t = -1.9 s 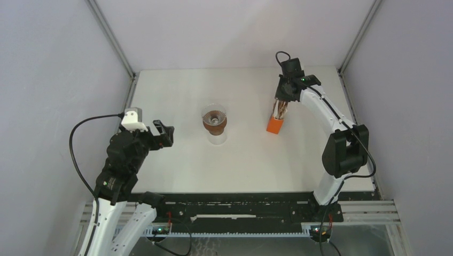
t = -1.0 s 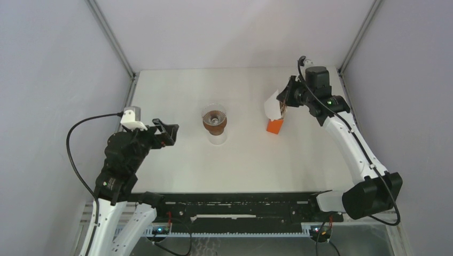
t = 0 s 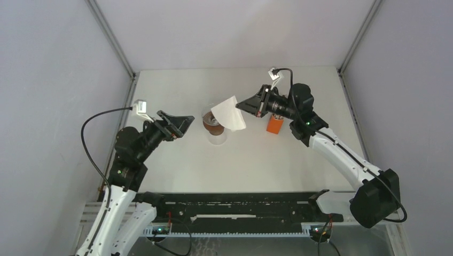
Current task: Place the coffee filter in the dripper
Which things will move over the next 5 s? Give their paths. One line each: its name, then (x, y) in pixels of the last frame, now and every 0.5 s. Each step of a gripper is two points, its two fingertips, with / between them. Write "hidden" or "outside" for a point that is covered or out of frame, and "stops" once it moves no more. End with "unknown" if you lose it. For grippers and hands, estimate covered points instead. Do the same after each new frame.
white paper coffee filter: (229, 114) (221, 110) (214, 112) (210, 114) (209, 116) (207, 118) (203, 117) stops
robot's left gripper: (181, 120)/(193, 116) (192, 117)/(198, 113) (200, 113)/(202, 110) (201, 114)/(201, 113) (199, 114)/(199, 114) (197, 118)/(197, 118) stops
robot's right gripper: (237, 104)/(237, 104) (229, 100)/(229, 100) (224, 102)/(224, 102) (221, 105)/(221, 105) (219, 107)/(219, 107) (219, 111)/(221, 111) (216, 121)/(224, 114) (205, 141)/(212, 127) (207, 133)/(212, 124) stops

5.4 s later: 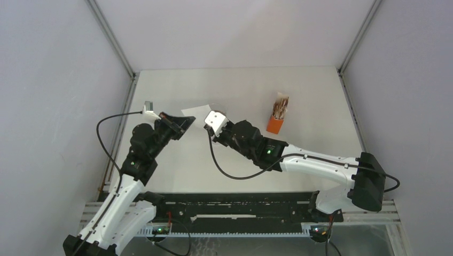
robot's right gripper: (211, 127)/(214, 123) (211, 128)/(213, 125) (208, 129)/(210, 126) (207, 132)/(209, 128) (206, 135)/(208, 132) (209, 132)/(209, 131) (206, 136)/(209, 132) (201, 136)/(206, 128) (204, 134)/(206, 131) (206, 131)/(206, 131) (207, 130)/(207, 130)

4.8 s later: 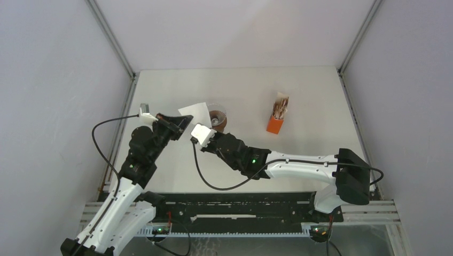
robot's right gripper: (206, 130)/(206, 130) (208, 130)/(208, 130) (209, 128)/(209, 128) (213, 124)/(213, 124) (211, 123)/(211, 123) stops

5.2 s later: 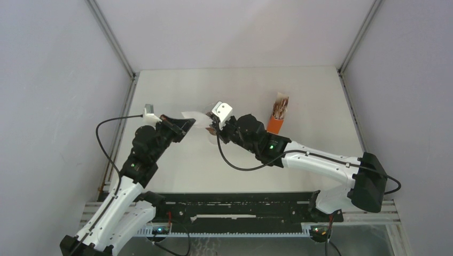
white paper coffee filter: (199, 120) (199, 120) (199, 119) (200, 119) (200, 120) (200, 120) (199, 117) (199, 114) (200, 110) (210, 107) (210, 110)
robot's left gripper: (194, 119)/(194, 119) (194, 120)/(194, 120) (195, 120)/(195, 120) (195, 120)/(195, 120) (194, 120)/(194, 120) (194, 120)/(194, 120) (195, 120)/(195, 120) (191, 121)/(195, 118) (175, 117)/(189, 110) (175, 113)/(191, 108) (199, 113)/(210, 110)
robot's right gripper: (211, 124)/(212, 122) (211, 125)/(212, 123) (208, 130)/(209, 128) (205, 137)/(208, 133) (206, 139)/(209, 134) (209, 134)/(209, 134) (210, 133)/(210, 133) (212, 122)/(212, 122) (214, 111)/(214, 111) (218, 116)/(218, 116) (216, 117)/(216, 117)

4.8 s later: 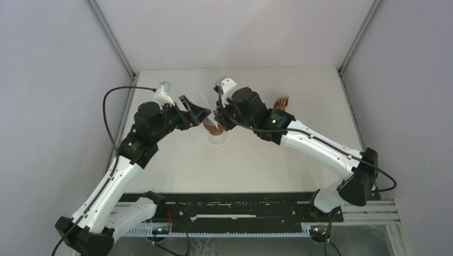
robot's left gripper: (197, 114)/(210, 110) (201, 114)/(212, 111) (203, 113)/(210, 111) (202, 114)/(207, 112) (202, 113)/(205, 112) (199, 113)/(199, 113) (204, 115)/(204, 115) (202, 114)/(202, 114) (203, 112)/(203, 112) (208, 116)/(208, 116) (207, 117)/(207, 117)
robot's right gripper: (216, 117)/(216, 117) (215, 116)/(215, 116) (215, 116)/(215, 116) (214, 117)/(214, 117) (213, 120)/(213, 120) (218, 117)/(218, 117) (217, 114)/(217, 114) (219, 111)/(220, 110) (223, 111)/(223, 111) stops

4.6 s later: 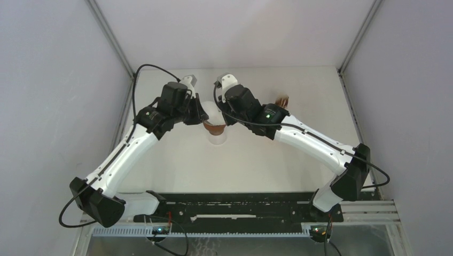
robot's left gripper: (208, 117)/(208, 117) (207, 117)/(207, 117) (208, 116)/(208, 116) (208, 116)/(208, 116) (207, 116)/(207, 116) (206, 118)/(206, 118) (204, 121)/(205, 121) (196, 118)/(205, 117) (200, 120)/(206, 119) stops
robot's right gripper: (224, 111)/(224, 111) (226, 111)/(226, 111) (221, 111)/(229, 107) (217, 106)/(226, 102) (219, 110)/(228, 106) (218, 111)/(227, 107) (217, 113)/(226, 109) stops

